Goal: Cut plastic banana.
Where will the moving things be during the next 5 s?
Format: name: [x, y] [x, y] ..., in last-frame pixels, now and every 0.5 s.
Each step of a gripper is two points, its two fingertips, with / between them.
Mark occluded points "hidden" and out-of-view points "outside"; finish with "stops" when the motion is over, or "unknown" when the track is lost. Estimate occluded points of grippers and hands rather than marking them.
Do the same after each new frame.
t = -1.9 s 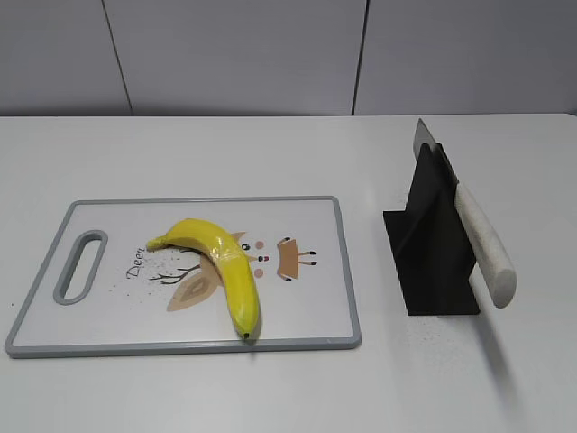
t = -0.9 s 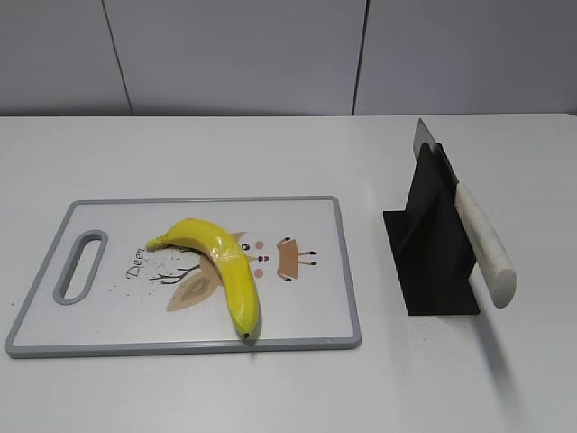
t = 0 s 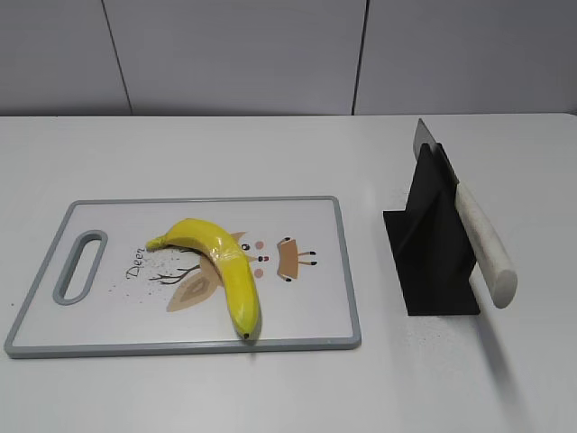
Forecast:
white-handled knife: [465, 211] [465, 211] [465, 211] [465, 211] [468, 204] [472, 191] [452, 170] [412, 141] [372, 112] [305, 145] [262, 175]
robot's left gripper: outside outside outside outside outside outside outside outside outside outside [95, 120]/[100, 178]
robot's right gripper: outside [557, 252]/outside [466, 234]/[534, 230] [461, 274]/[513, 269] [470, 280]/[489, 279] [469, 264]/[488, 264] [486, 188]/[507, 188] [497, 125]/[517, 121] [447, 139]/[457, 128] [399, 157]/[400, 145] [363, 185]/[360, 173]

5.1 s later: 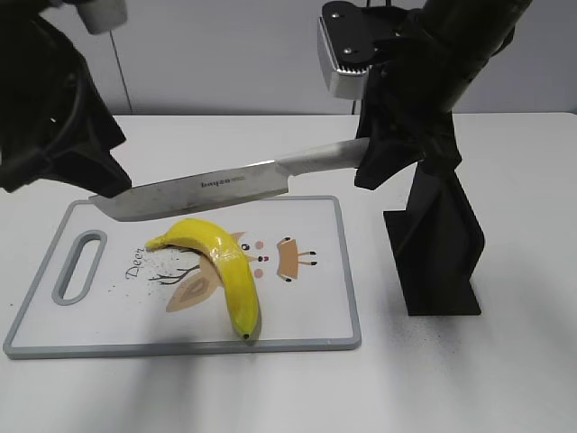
white-handled knife: [255, 180] [250, 175] [248, 196] [258, 222] [263, 218] [260, 181] [262, 158] [291, 145] [354, 88] [472, 48] [508, 124]
robot's left gripper: [123, 137]/[124, 192] [146, 167]/[146, 202] [152, 205]/[152, 205] [184, 243]/[184, 244] [183, 238]/[183, 238] [163, 187]/[163, 187] [156, 153]/[159, 191] [87, 63]/[119, 114] outside outside outside
robot's right gripper: [362, 184]/[358, 172] [355, 180]/[352, 168] [342, 202]/[340, 191] [354, 258]/[353, 247] [355, 243]/[354, 232] [360, 187]/[359, 174] [361, 180]/[360, 168] [373, 169]/[375, 158] [393, 120]/[405, 114] [496, 77]/[514, 76] [540, 173]/[561, 173]

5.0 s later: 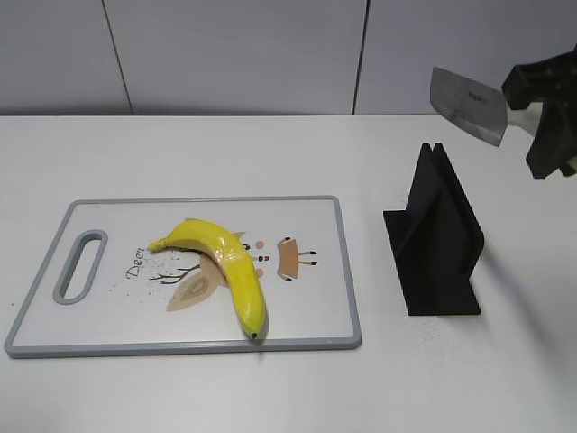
white-handled knife: [508, 122] [500, 148] [499, 143] [492, 156] [492, 177] [482, 210] [472, 254] [472, 259] stops
robot's right gripper: [542, 167]/[562, 167] [525, 196]/[545, 196] [518, 187]/[538, 187] [505, 200]/[524, 200] [515, 221]/[535, 221] [477, 224]/[523, 226] [497, 183]/[558, 181] outside outside outside outside

